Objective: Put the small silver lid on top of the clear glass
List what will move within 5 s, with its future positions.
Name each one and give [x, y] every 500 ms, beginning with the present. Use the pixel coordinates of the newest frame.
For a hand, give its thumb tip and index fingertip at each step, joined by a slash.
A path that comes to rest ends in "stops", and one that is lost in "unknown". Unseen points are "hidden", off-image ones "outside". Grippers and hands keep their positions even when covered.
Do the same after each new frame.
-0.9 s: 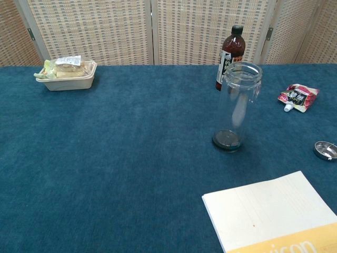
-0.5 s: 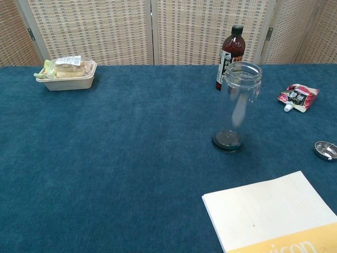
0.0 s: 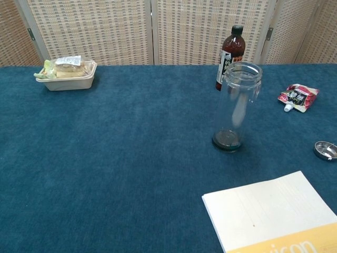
small silver lid: [326, 151] [326, 151] [326, 151] [326, 151] [320, 147] stops
grey robot hand: outside outside outside outside [336, 154]/[333, 152] outside outside [336, 137]/[324, 133] [336, 142]/[323, 137] [331, 144]/[316, 140] [331, 146]/[324, 144]

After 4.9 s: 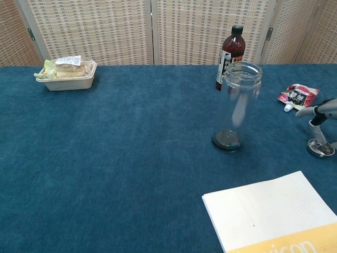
small silver lid: [321, 149] [322, 149] [323, 144] [324, 125] [310, 92] [275, 67] [252, 59] [249, 66] [245, 70] [244, 75] [244, 75]
grey robot hand: [331, 145]/[323, 143] [330, 146]/[326, 146] [329, 140]/[325, 140] [330, 118]/[327, 119] [317, 82]/[313, 84] [280, 57]/[275, 59] [261, 49]/[258, 53] [255, 55]/[251, 58] [262, 61]/[247, 57] [300, 65]/[277, 45] outside

